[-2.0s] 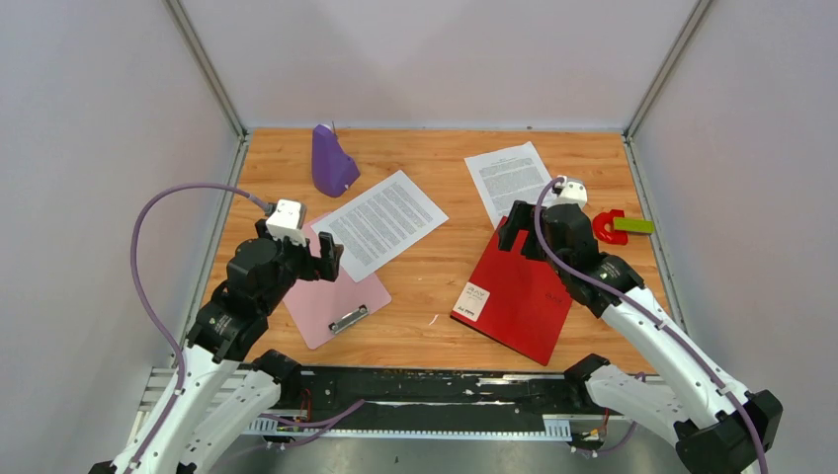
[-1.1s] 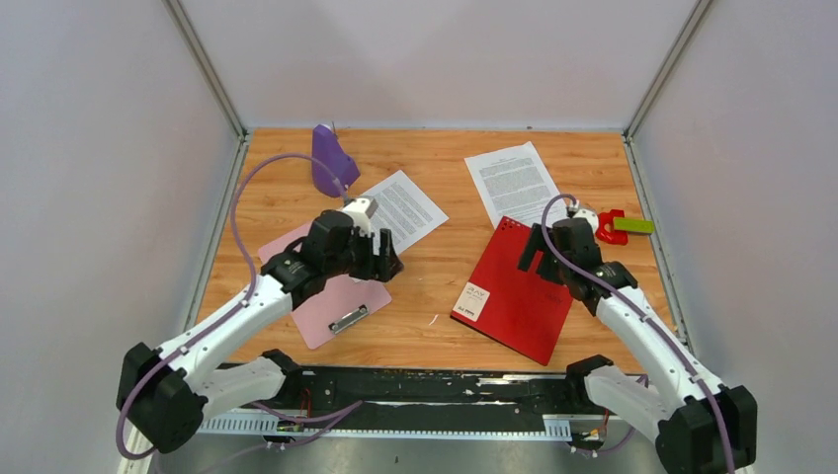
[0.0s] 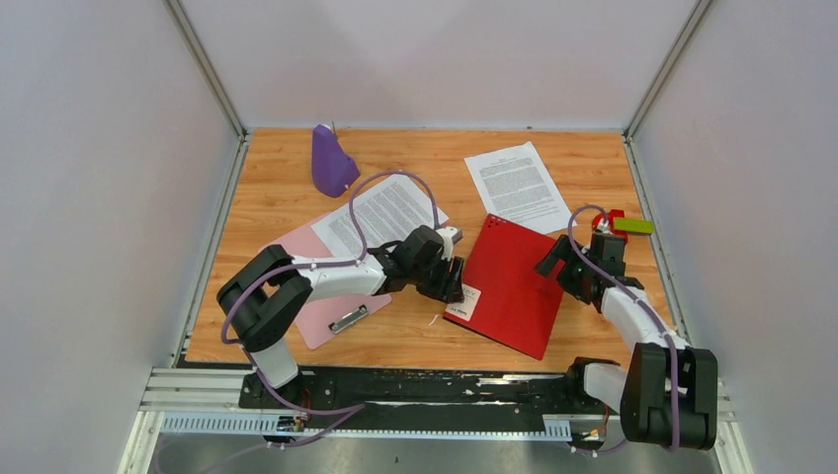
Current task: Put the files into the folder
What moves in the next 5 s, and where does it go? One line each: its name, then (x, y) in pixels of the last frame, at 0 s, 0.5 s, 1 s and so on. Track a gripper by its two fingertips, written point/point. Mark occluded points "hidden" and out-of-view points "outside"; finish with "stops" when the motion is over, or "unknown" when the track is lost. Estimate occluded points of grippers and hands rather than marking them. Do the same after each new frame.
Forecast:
red folder with black interior: (509, 284) (487, 282) (487, 282) (487, 282) (486, 281) (483, 278) (483, 271) (483, 266) (494, 267) stops
robot's left gripper: (447, 293)/(464, 299) (434, 313)/(448, 317) (433, 314)/(448, 319) (436, 269)/(449, 273) (435, 269)/(445, 272) (436, 272)/(441, 274) (434, 272)/(444, 274) (436, 273)/(446, 275) (445, 279)/(457, 281) (445, 281)/(458, 284) (428, 228)/(449, 229)
robot's right gripper: (535, 268)/(564, 286) (511, 266)/(532, 280) (509, 261)/(528, 274) (518, 266)/(541, 282) (515, 265)/(538, 280) (511, 259)/(529, 273) (513, 245)/(530, 257) (516, 239)/(526, 245) (502, 245)/(511, 249) (495, 252)/(506, 256) (479, 247)/(485, 246)

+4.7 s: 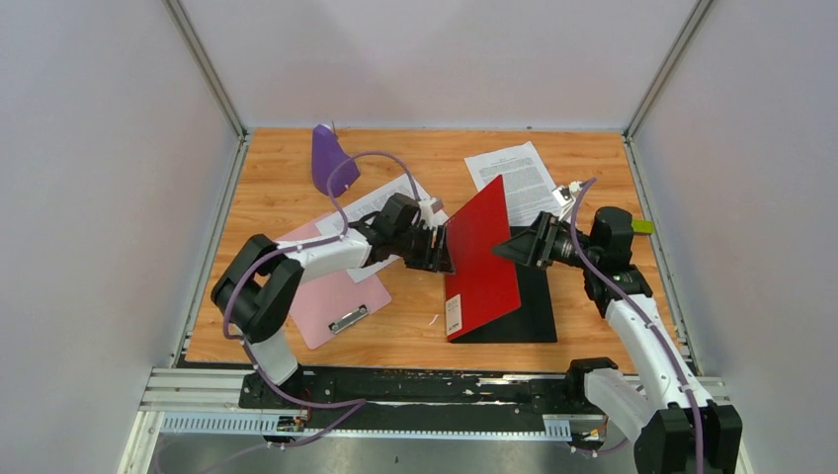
red folder with black interior: (496, 268) (496, 273) (498, 280) (496, 282) (486, 280) (462, 281) (442, 280) stops
robot's left gripper: (437, 268)/(454, 270) (433, 199)/(455, 201) (433, 215)/(456, 217) (423, 215)/(446, 219) (414, 221)/(432, 224) (404, 234)/(405, 234) (377, 239)/(377, 239) stops
robot's right gripper: (491, 248)/(500, 249) (458, 249)/(463, 247) (442, 250)/(448, 247) (438, 253)/(447, 249) (448, 255)/(459, 251) (455, 273)/(468, 273) (455, 285)/(462, 285) (434, 286)/(440, 286) (431, 293)/(434, 293) stops

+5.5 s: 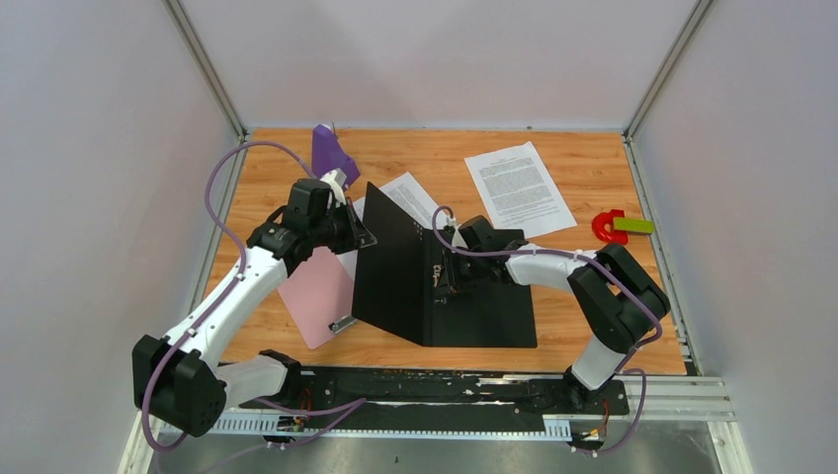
robot's right gripper: (435, 295)/(438, 294) (437, 295)/(439, 295) (442, 292)/(445, 292) (447, 289)/(450, 289) (450, 270)/(454, 269) (455, 297)/(459, 296) (442, 272)/(445, 272) (454, 228)/(467, 229) (517, 153)/(538, 157) (532, 138)/(549, 141) (525, 136)/(540, 139)

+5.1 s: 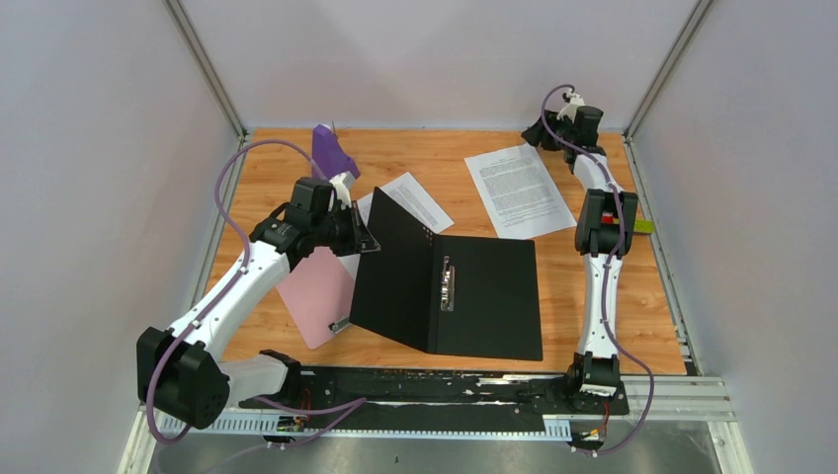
printed white paper sheet: (520, 191) (520, 191) (520, 192) (519, 193) (518, 194) (516, 196) (517, 204) (517, 211) (516, 211) (516, 211) (521, 206)
robot's right gripper: (526, 135)/(539, 137) (527, 143)/(540, 144) (529, 145)/(536, 145) (532, 143)/(535, 143) (529, 144)/(534, 144) (533, 148)/(534, 148) (541, 160)/(542, 160) (539, 165)/(544, 166) (537, 162)/(543, 164) (533, 160)/(537, 161) (545, 152)/(546, 152)

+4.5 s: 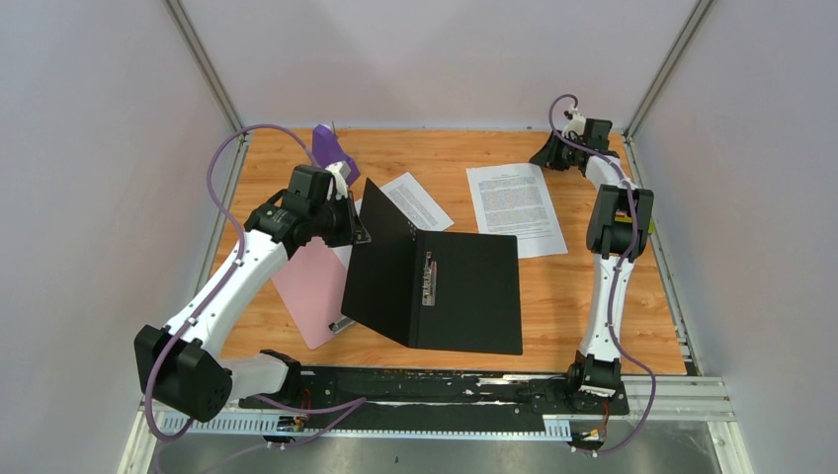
printed white paper sheet: (516, 211) (521, 206) (558, 158) (520, 186) (509, 246) (505, 273) (496, 290) (491, 292) (488, 291) (482, 304) (482, 304)
robot's right gripper: (534, 161)/(537, 161) (548, 147)/(549, 147) (565, 88)/(566, 88) (513, 149)/(514, 149) (531, 180)/(532, 180) (533, 225)/(534, 226) (531, 227)/(532, 228) (517, 232)/(517, 233) (509, 225)/(511, 226) (503, 243)/(508, 247) (510, 246)/(511, 246)

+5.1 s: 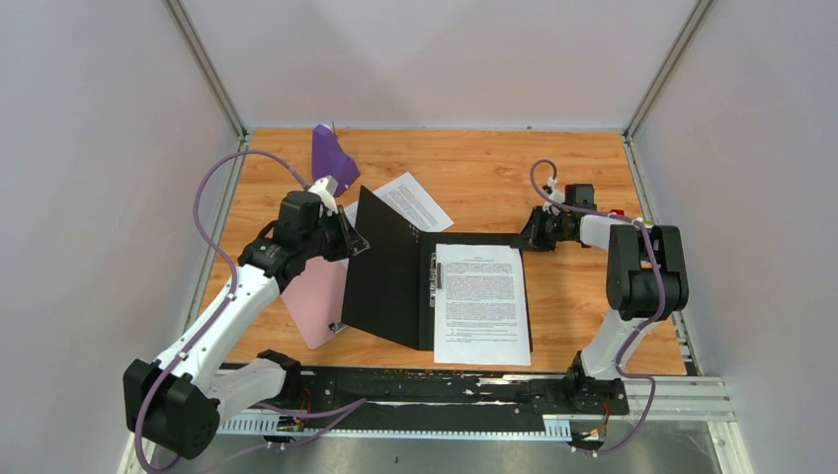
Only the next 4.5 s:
robot's right gripper: (512, 244)/(513, 244) (514, 232)/(515, 232) (511, 231)/(512, 231) (510, 232)/(511, 232) (509, 233)/(510, 233) (508, 231)/(513, 234) (504, 212)/(522, 222) (446, 229)/(459, 231) (423, 236)/(436, 236) (419, 243)/(431, 242)

